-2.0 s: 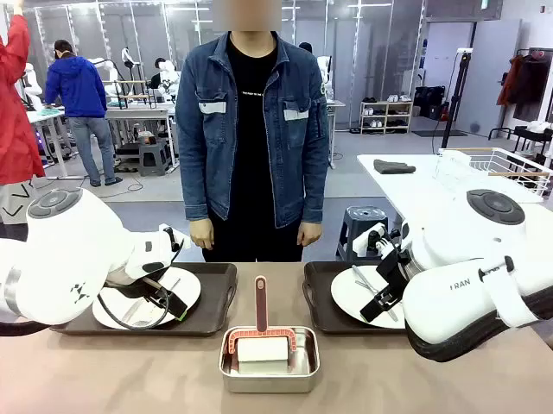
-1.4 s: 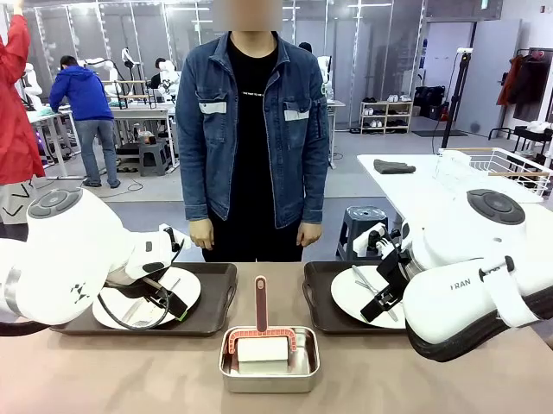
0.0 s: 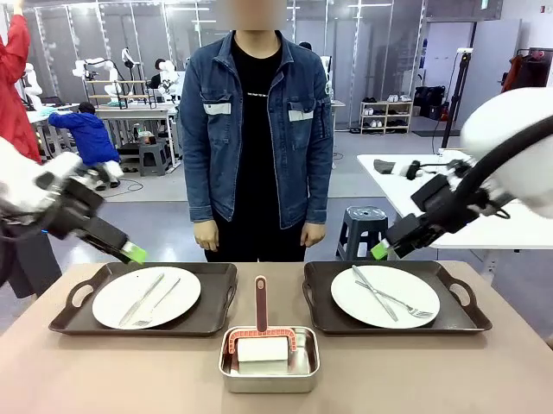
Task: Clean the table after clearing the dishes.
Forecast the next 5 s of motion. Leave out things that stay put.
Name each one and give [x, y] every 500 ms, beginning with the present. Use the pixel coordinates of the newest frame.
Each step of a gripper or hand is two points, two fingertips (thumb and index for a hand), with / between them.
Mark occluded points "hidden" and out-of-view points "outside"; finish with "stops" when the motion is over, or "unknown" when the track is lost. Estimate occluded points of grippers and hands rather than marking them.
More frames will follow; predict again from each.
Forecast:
dark brown tray: [149, 298] [149, 298] [149, 298] [149, 298] [150, 296] [155, 290] [160, 283] [195, 265] [276, 230] [356, 195] [399, 183]
white plate: [147, 298] [147, 298] [147, 298] [147, 298] [149, 295] [154, 288] [159, 282] [194, 264] [274, 229] [354, 195] [397, 183]
silver knife: [142, 299] [142, 299] [142, 299] [142, 299] [144, 297] [149, 290] [154, 283] [190, 266] [273, 231] [356, 196] [401, 184]
silver fork: [157, 304] [157, 304] [157, 304] [157, 304] [160, 301] [165, 294] [171, 286] [206, 267] [283, 230] [360, 193] [401, 180]
hand on the left: [218, 245]/[215, 251] [217, 244]/[214, 250] [217, 243]/[215, 249] [220, 242]/[217, 248] [207, 245]/[203, 252] [168, 252]/[160, 257] [128, 260]/[117, 263] [145, 254]/[134, 257] [247, 229]/[238, 235] [348, 204]/[343, 212] [403, 194]/[399, 203]
hand on the right: [302, 244]/[307, 247] [301, 243]/[306, 247] [301, 244]/[306, 247] [306, 246]/[311, 250] [305, 250]/[310, 254] [280, 252]/[287, 257] [255, 255]/[264, 260] [256, 244]/[265, 248] [296, 212]/[303, 213] [336, 179]/[342, 178] outside
robot's left gripper: [141, 260]/[131, 260] [7, 254]/[14, 269] outside outside outside outside outside outside outside outside [19, 203]/[16, 208]
robot's right gripper: [398, 255]/[377, 254] [482, 263]/[473, 237] outside outside outside stops

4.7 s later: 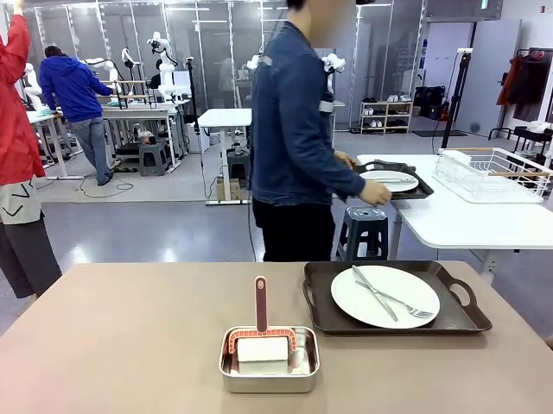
pink lint roller: [262, 331] [262, 331] [262, 331] [262, 331] [262, 331] [262, 331] [262, 331] [262, 331] [262, 331] [262, 331] [261, 316]
dark brown tray: [389, 181] [406, 185] [416, 186] stops
white plate: [386, 181] [404, 184] [415, 185] stops
silver knife: [389, 182] [409, 185] [420, 186] [422, 185] [421, 185] [417, 179] [405, 151] [409, 142] [430, 138] [455, 136] [462, 147]
silver fork: [391, 179] [408, 182] [418, 183] stops
dark grey cloth: [394, 166] [394, 166] [394, 166] [394, 166] [390, 167] [388, 161] [399, 136] [406, 141] [412, 142] [418, 143] [413, 147]
hand on the left: [389, 194]/[385, 203] [412, 194]/[409, 203] [416, 195]/[412, 203] [411, 188]/[406, 195] [411, 184]/[411, 188] [413, 180]/[418, 181] [411, 157]/[414, 163] [400, 146]/[401, 153] [422, 139]/[421, 147] [451, 134]/[450, 141] [460, 143]/[459, 150]
hand on the right: [352, 166]/[357, 164] outside [380, 163]/[385, 164] [386, 162]/[393, 161] outside outside [385, 131]/[392, 129] [395, 132]/[404, 130] outside outside outside
robot's left gripper: outside [90, 207]/[85, 201] [163, 254]/[160, 239] [156, 241]/[153, 226] [219, 250]/[220, 234] [245, 269]/[246, 255] [256, 283]/[254, 267] [263, 304]/[262, 286] [265, 311]/[265, 309] [264, 308]/[264, 306] [264, 305]/[264, 302]

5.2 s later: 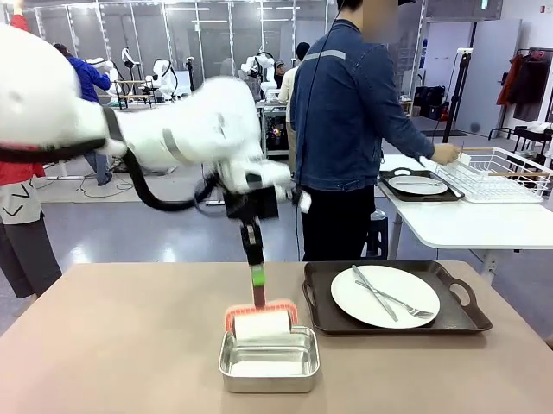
pink lint roller: [260, 306] [175, 229] [166, 249] [175, 265] [185, 280] [185, 295] [166, 305] [117, 306] [68, 306] [28, 310] [22, 294]
white plate: [417, 185] [417, 185] [417, 185] [417, 185] [417, 185] [417, 185] [417, 185] [417, 185] [417, 185] [418, 185] [411, 160]
silver fork: [420, 183] [420, 183] [415, 166] [412, 155] [409, 144] [424, 137] [457, 138] [455, 153] [455, 159] stops
dark grey cloth: [408, 150] [391, 158] [391, 150] [392, 145] [393, 141] [400, 137] [410, 136] [401, 144] [390, 150] [397, 151] [409, 150]
hand on the left: [459, 151]/[458, 157] [416, 184]/[421, 184] [415, 162]/[416, 168] [413, 153]/[414, 159] [411, 143]/[412, 150] [427, 134]/[426, 141] [455, 132]/[454, 140] [437, 156]/[436, 164] [424, 181]/[420, 188] [423, 187]/[420, 194] [399, 158]/[397, 165]
robot's left gripper: [259, 280]/[259, 277] [161, 204]/[157, 204] [151, 227]/[146, 228] [153, 231]/[147, 233] [176, 255]/[171, 260] [173, 285]/[169, 291] [155, 294]/[152, 299] [93, 297]/[91, 303] [51, 296]/[49, 301] [9, 295]/[4, 300] [2, 278]/outside

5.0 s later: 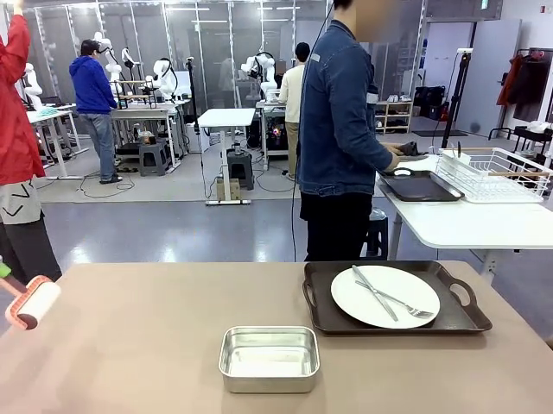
pink lint roller: [22, 294] [20, 306] [19, 303] [20, 302] [74, 279] [144, 287] [204, 282] [243, 310] [253, 310] [266, 321] [269, 325]
white plate: [411, 160] [424, 158] [426, 159] [421, 156] [481, 124] [504, 134] [502, 154] [513, 157] stops
dark grey cloth: [409, 150] [406, 152] [414, 152] [423, 148] [407, 151] [390, 156] [385, 162] [390, 168] [393, 165] stops
hand on the left: [399, 158]/[397, 165] [411, 158]/[407, 165] [412, 157]/[408, 165] [406, 154]/[403, 161] [462, 131]/[456, 139] [500, 126]/[499, 139] [504, 136]/[511, 143] [519, 135]/[528, 133] [444, 181]/[444, 187] [380, 206]/[384, 211] [352, 213]/[359, 217]
hand on the right: [400, 153]/[407, 147] [398, 151]/[406, 149] [405, 152]/[415, 149] [412, 149]/[421, 145] outside outside outside outside outside [397, 151]/[405, 148] [387, 157]/[394, 156]
robot's left gripper: [2, 278]/outside [1, 289]/outside [1, 284]/outside [1, 284]/outside [55, 253]/[50, 254] [137, 268]/[136, 264] [201, 259]/[202, 253] [245, 286]/[246, 280] [246, 284]/[247, 279] [275, 302]/[277, 297] [269, 300]/[271, 295]

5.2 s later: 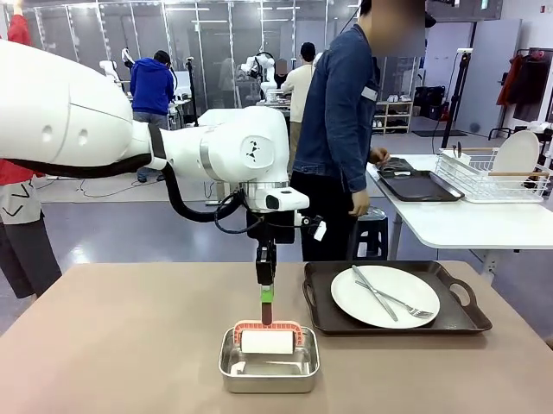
hand on the left: [350, 213]/[357, 216] [302, 219]/[307, 224] [238, 228]/[236, 235] [224, 235]/[221, 242] [234, 246]/[231, 253] [232, 253]/[229, 260] [210, 257]/[205, 263] [212, 257]/[208, 263] [214, 258]/[210, 264] [216, 258]/[212, 264] [219, 258]/[215, 264]
hand on the right: [380, 161]/[386, 160] [355, 198]/[359, 202] [331, 224]/[334, 228] [324, 241]/[327, 246] [338, 254]/[343, 259] [334, 256]/[339, 262] [310, 258]/[315, 263] [312, 258]/[318, 263] [315, 258]/[320, 264] [318, 258]/[323, 264] [321, 258]/[326, 264]
robot's left gripper: [269, 301]/[270, 297] [267, 308]/[268, 305] [267, 303]/[269, 292] [266, 298]/[269, 287] [267, 299]/[269, 287] [267, 299]/[269, 287] [266, 291]/[267, 281] [197, 200]/[211, 214] [29, 264]/[61, 273] outside outside

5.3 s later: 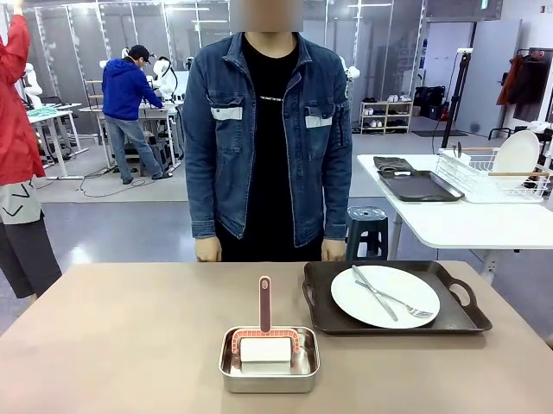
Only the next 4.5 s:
dark brown tray: [393, 298] [393, 298] [393, 298] [365, 279] [376, 241] [387, 204] [397, 181] [407, 180] hidden hidden
white plate: [385, 297] [385, 297] [385, 297] [362, 277] [375, 239] [387, 202] [395, 179] hidden hidden hidden
silver knife: [375, 293] [375, 293] [375, 293] [353, 274] [367, 238] [382, 202] [391, 180] hidden hidden hidden
silver fork: [396, 300] [396, 300] [396, 300] [371, 278] [382, 240] [393, 202] [399, 179] hidden hidden hidden
hand on the left: [220, 258]/[216, 264] [271, 249]/[270, 256] [309, 268]/[302, 277] [288, 264]/[283, 272] [316, 234]/[311, 242] [345, 205]/[339, 213] [368, 187]/[363, 194] [384, 185]/[380, 193] outside outside
hand on the right: [323, 258]/[328, 264] [411, 246]/[421, 251] [432, 268]/[446, 267] [388, 248]/[400, 245] [380, 217]/[386, 217] [372, 186]/[372, 189] [367, 168]/[364, 173] outside outside outside
robot's right gripper: outside outside outside outside outside outside outside [418, 253]/[403, 255] [351, 287]/[338, 310] [353, 286]/[340, 308]

